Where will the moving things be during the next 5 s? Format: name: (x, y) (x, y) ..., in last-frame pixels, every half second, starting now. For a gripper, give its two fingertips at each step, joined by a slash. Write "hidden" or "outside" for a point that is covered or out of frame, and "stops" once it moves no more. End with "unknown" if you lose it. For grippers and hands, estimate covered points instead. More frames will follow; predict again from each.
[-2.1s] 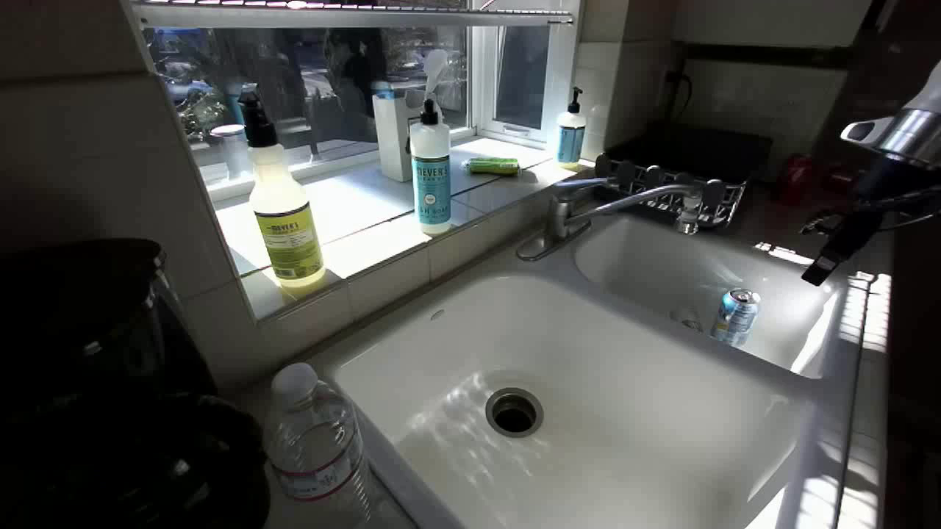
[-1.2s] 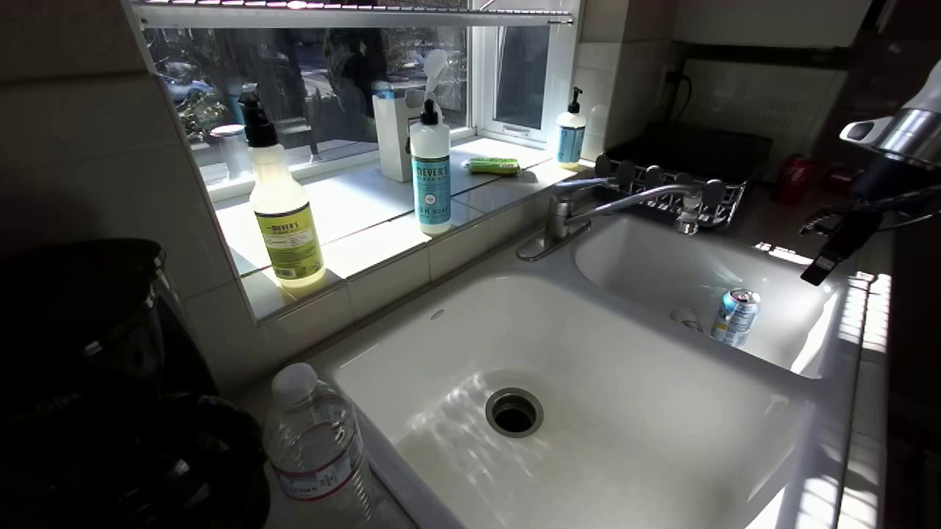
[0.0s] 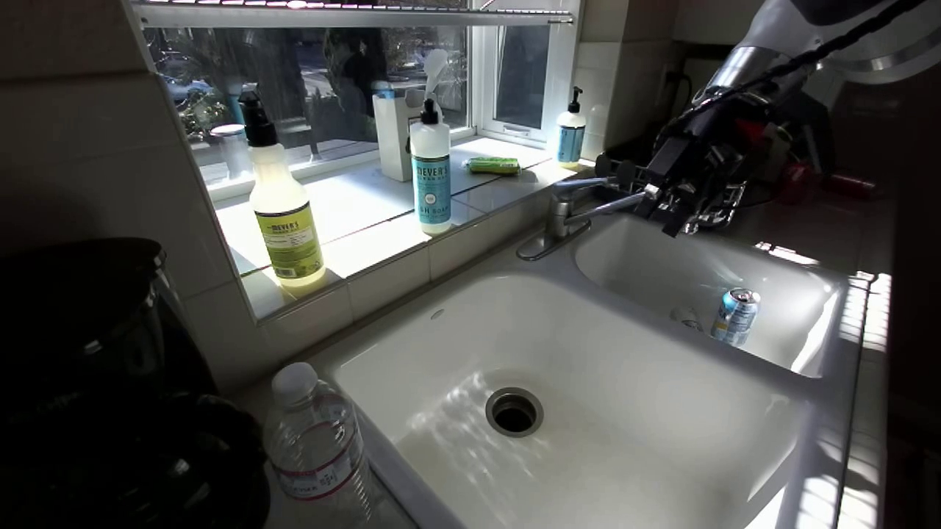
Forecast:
black two-finger robot gripper: (688, 231)/(669, 234) (645, 217)/(662, 233) (610, 203)/(641, 223) (544, 164)/(578, 204) (520, 151)/(556, 200) (517, 135)/(549, 188) (511, 122)/(541, 178) (495, 128)/(524, 180) (479, 133)/(506, 180) (471, 142)/(497, 184) (465, 143)/(492, 184)

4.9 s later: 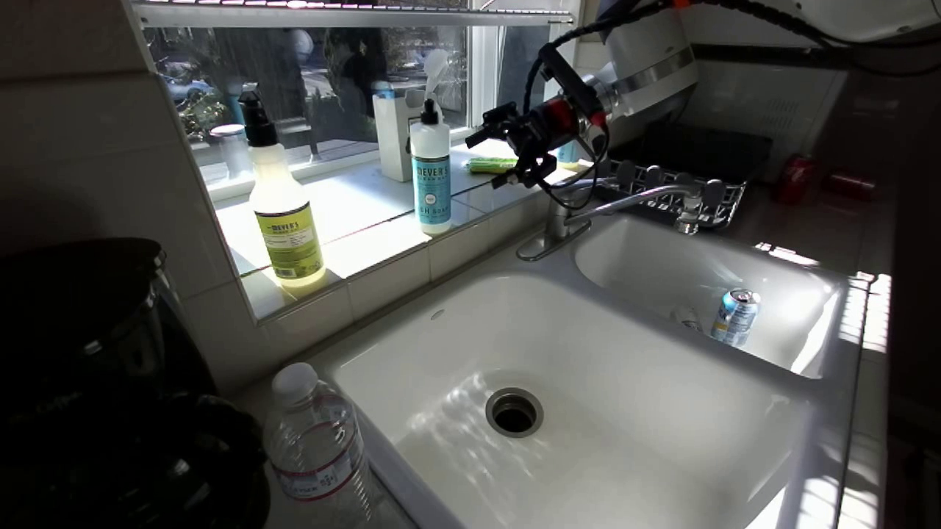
black two-finger robot gripper: (466, 143)/(493, 184) (463, 146)/(489, 186) (455, 150)/(483, 188) (446, 154)/(474, 189) (437, 156)/(460, 190) (431, 156)/(454, 188) (426, 157)/(447, 187) (420, 158)/(440, 186) (415, 162)/(431, 184) (411, 160)/(427, 180) (405, 164)/(425, 184)

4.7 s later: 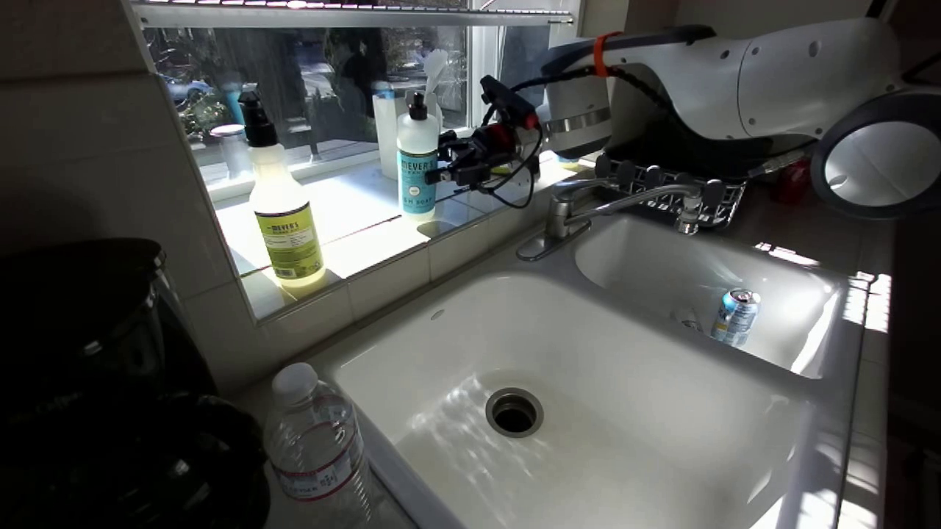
dish soap bottle with teal label: (418, 165) (411, 172) (418, 183) (433, 195) (447, 208) (451, 213) (454, 217) (462, 227) (450, 212) (448, 214) (439, 209)
black two-finger robot gripper: (410, 157)/(426, 178) (401, 170)/(423, 190) (404, 182)/(431, 201) (412, 191)/(445, 209) (422, 202)/(459, 215) (424, 206)/(463, 215) (426, 210)/(466, 216) (431, 223)/(468, 216) (419, 213)/(453, 201) (416, 214)/(450, 201) (408, 213)/(440, 197)

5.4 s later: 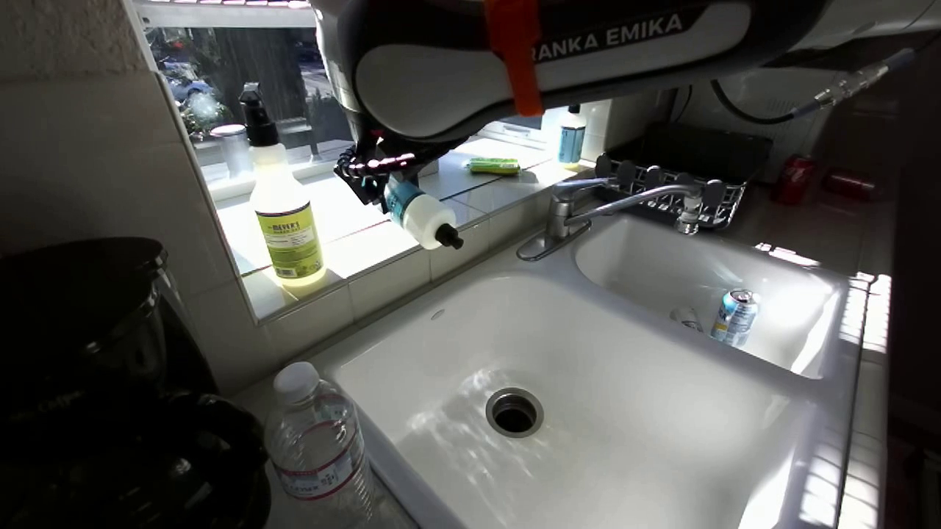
dish soap bottle with teal label: (410, 204) (401, 198) (407, 190) (413, 190) (423, 201) (426, 204) (420, 203) (414, 202) (422, 208) (430, 214) (437, 216)
black two-finger robot gripper: (384, 212)/(412, 193) (377, 206)/(404, 183) (387, 197)/(411, 178) (396, 198)/(416, 180) (411, 217)/(423, 195) (416, 222)/(423, 198) (411, 220)/(418, 197) (408, 218)/(413, 195) (417, 223)/(421, 200) (427, 228)/(429, 205) (435, 229)/(436, 206)

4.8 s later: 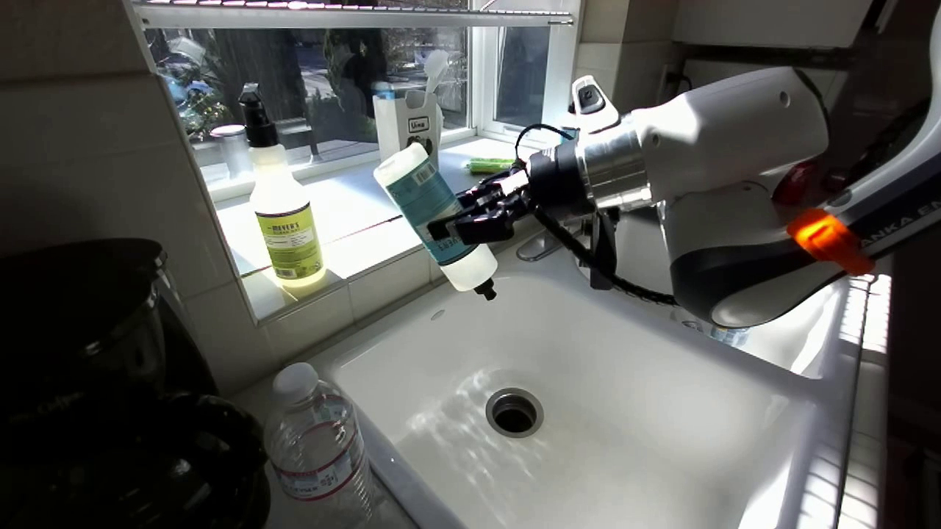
dish soap bottle with teal label: (435, 217) (439, 213) (445, 197) (448, 187) (450, 186) (457, 185) (457, 188) (459, 180) (468, 173) (478, 194) (479, 197)
black two-finger robot gripper: (432, 231)/(434, 207) (438, 226)/(440, 204) (447, 211)/(446, 190) (451, 202)/(448, 181) (453, 202)/(450, 181) (457, 204)/(455, 182) (457, 207)/(456, 185) (460, 203)/(459, 180) (469, 198)/(468, 173) (478, 216)/(476, 191) (479, 219)/(478, 194)

